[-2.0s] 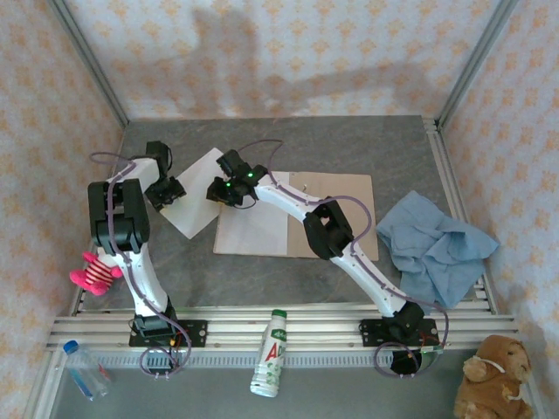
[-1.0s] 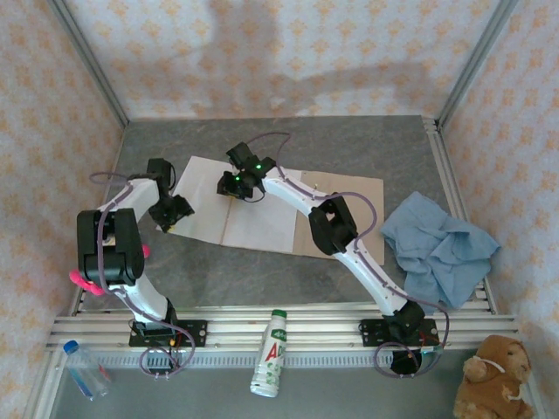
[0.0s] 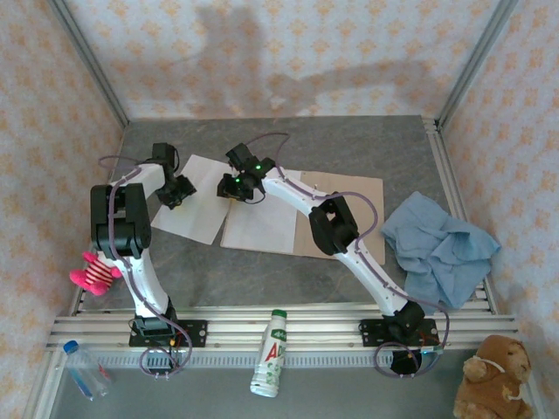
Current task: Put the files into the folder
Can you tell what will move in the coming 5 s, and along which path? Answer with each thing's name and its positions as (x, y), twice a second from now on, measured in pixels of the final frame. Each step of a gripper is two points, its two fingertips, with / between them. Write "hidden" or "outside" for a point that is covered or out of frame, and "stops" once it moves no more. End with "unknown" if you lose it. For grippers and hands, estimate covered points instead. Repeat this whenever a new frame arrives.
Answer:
white paper sheet: (202, 199) (193, 198) (193, 198) (193, 198) (193, 198) (194, 198) (196, 198) (197, 199) (196, 198) (197, 190) (217, 173)
left gripper: (174, 209)/(190, 196) (167, 209)/(182, 196) (143, 195)/(167, 179) (147, 199)/(171, 183) (151, 203)/(175, 187) (155, 208)/(179, 190) (162, 212)/(186, 194) (170, 215)/(191, 198) (174, 210)/(188, 199) (180, 197)/(190, 189) (207, 173)/(213, 167)
right gripper: (231, 200)/(219, 196) (228, 203)/(216, 198) (225, 205)/(212, 200) (225, 204)/(212, 199) (226, 203)/(213, 197) (226, 202)/(213, 196) (226, 202)/(213, 196) (226, 201)/(213, 196) (231, 191)/(217, 183) (253, 171)/(239, 160) (291, 176)/(285, 164)

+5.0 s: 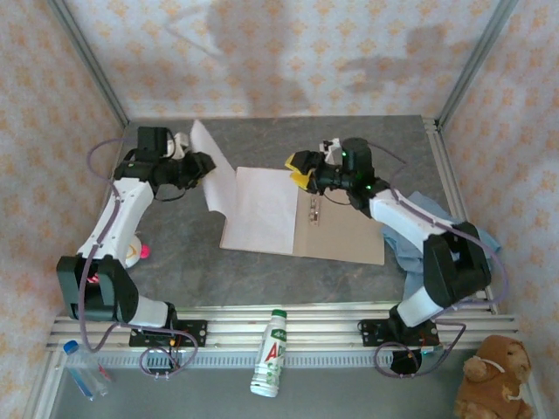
white paper sheet: (217, 173) (275, 163) (304, 156) (307, 159) (309, 161) (311, 162) (310, 161) (311, 162) (321, 168) (320, 178) (338, 209)
left gripper: (207, 173)/(213, 167) (268, 152)/(271, 148) (298, 140)/(300, 137) (296, 144)/(298, 142) (294, 149)/(296, 146) (292, 151)/(295, 148) (290, 149)/(293, 146) (279, 151)/(284, 143) (254, 179)/(271, 166) (237, 201)/(263, 186) (238, 205)/(264, 189)
right gripper: (291, 176)/(285, 164) (313, 194)/(311, 179) (323, 191)/(327, 169) (328, 183)/(328, 165) (332, 174)/(330, 161) (331, 169)/(328, 160) (323, 169)/(321, 165) (322, 167)/(320, 164) (324, 164)/(323, 161) (322, 165)/(321, 161) (348, 197)/(347, 193)

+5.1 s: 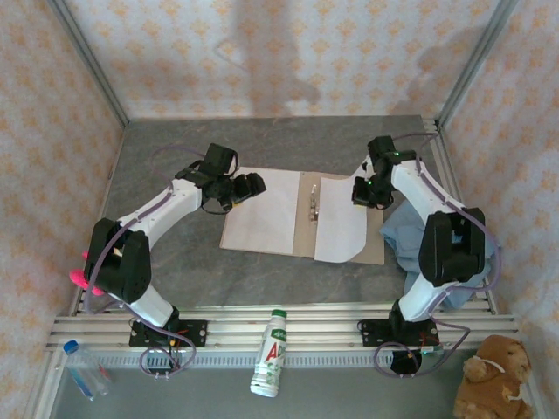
white paper sheet: (344, 216) (346, 216) (334, 202) (323, 188) (322, 187) (337, 208) (340, 210) stops
right gripper: (355, 204)/(354, 201) (355, 205)/(353, 202) (345, 191)/(344, 188) (336, 178)/(335, 174) (336, 178)/(335, 175) (352, 201)/(350, 197) (354, 203)/(352, 200) stops

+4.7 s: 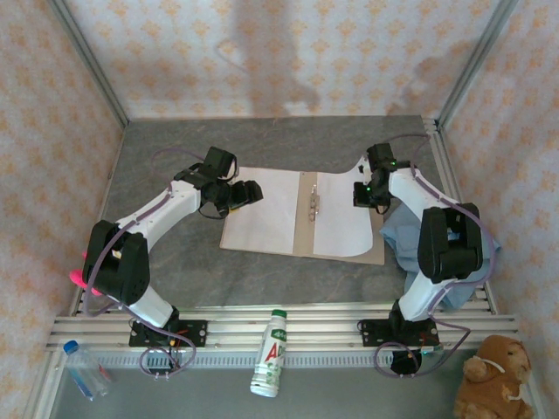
white paper sheet: (344, 211) (344, 212) (343, 213) (343, 213) (344, 214) (346, 215) (347, 216) (348, 216) (345, 216) (335, 218) (332, 218)
brown folder with metal clip: (305, 214) (305, 214) (305, 214) (305, 214) (305, 214) (305, 214) (305, 214) (305, 214) (301, 214) (292, 214) (290, 215)
left gripper: (237, 209)/(260, 197) (237, 210)/(260, 198) (237, 210)/(260, 198) (237, 210)/(260, 198) (237, 211)/(260, 199) (237, 212)/(261, 200) (237, 213)/(261, 201) (240, 218)/(262, 209) (235, 221)/(257, 211) (223, 223)/(245, 212) (230, 202)/(254, 194)
right gripper: (356, 206)/(355, 203) (356, 207)/(355, 203) (356, 208)/(355, 204) (357, 208)/(354, 204) (361, 209)/(356, 205) (373, 210)/(366, 206) (386, 212)/(376, 206) (389, 211)/(376, 204) (388, 210)/(375, 203) (387, 209)/(373, 203) (374, 208)/(360, 198)

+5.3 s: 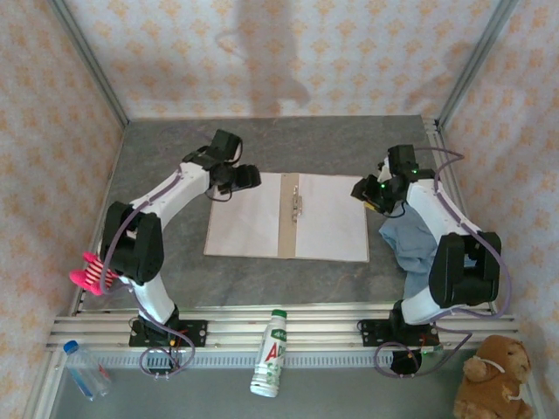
left gripper: (234, 190)/(259, 182) (255, 184)/(280, 178) (276, 178)/(301, 174) (284, 180)/(313, 177) (288, 185)/(315, 181) (291, 187)/(317, 183) (294, 187)/(319, 184) (293, 191)/(317, 189) (282, 195)/(306, 194) (268, 197)/(288, 195) (256, 207)/(276, 204)
right gripper: (367, 208)/(352, 196) (363, 208)/(348, 196) (359, 208)/(345, 196) (357, 208)/(343, 196) (357, 208)/(343, 196) (357, 208)/(343, 197) (357, 209)/(343, 198) (357, 210)/(343, 198) (352, 211)/(338, 200) (338, 211)/(325, 202) (322, 211)/(310, 205)

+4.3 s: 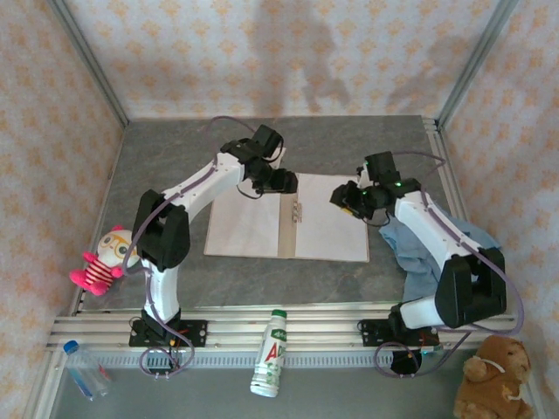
left gripper: (273, 193)/(293, 191) (261, 203)/(281, 200) (249, 213)/(268, 210) (237, 223)/(256, 219) (234, 225)/(253, 221) (232, 227)/(251, 223) (231, 228)/(250, 224) (231, 228)/(250, 224) (231, 228)/(249, 225) stops
right gripper: (345, 211)/(331, 202) (328, 211)/(316, 204) (312, 211)/(301, 206) (295, 210)/(286, 208) (295, 211)/(286, 209) (295, 213)/(286, 210) (294, 213)/(286, 210) (294, 215)/(286, 211) (293, 218)/(286, 215) (293, 221)/(286, 218) (293, 225)/(285, 221)

